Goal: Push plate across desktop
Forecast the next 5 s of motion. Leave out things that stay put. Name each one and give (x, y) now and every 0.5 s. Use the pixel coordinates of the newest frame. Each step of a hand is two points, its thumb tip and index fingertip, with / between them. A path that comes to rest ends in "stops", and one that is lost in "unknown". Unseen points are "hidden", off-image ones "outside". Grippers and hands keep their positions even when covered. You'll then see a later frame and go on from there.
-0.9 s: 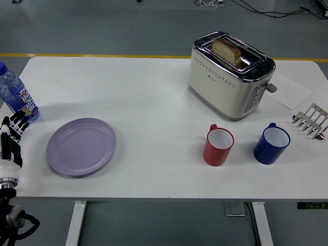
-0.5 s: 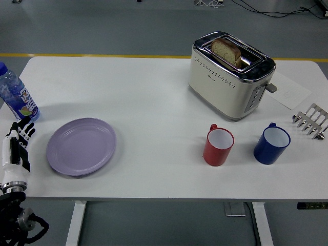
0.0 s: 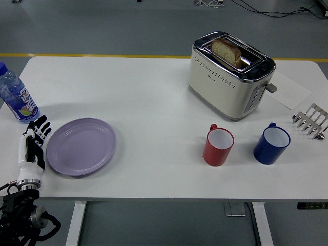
purple plate: (81, 147) (87, 145) (100, 143) (120, 143) (143, 147) (161, 152) (165, 153) stops
black and white robot hand: (32, 122)/(45, 117) (43, 121)/(55, 116) (59, 120)/(71, 115) (81, 117)/(93, 113) (106, 116)/(118, 113) (126, 116)/(140, 114) (125, 110)/(139, 107) (73, 92)/(89, 87) (20, 97)/(30, 91) (0, 106)/(3, 99) (0, 113)/(2, 106)

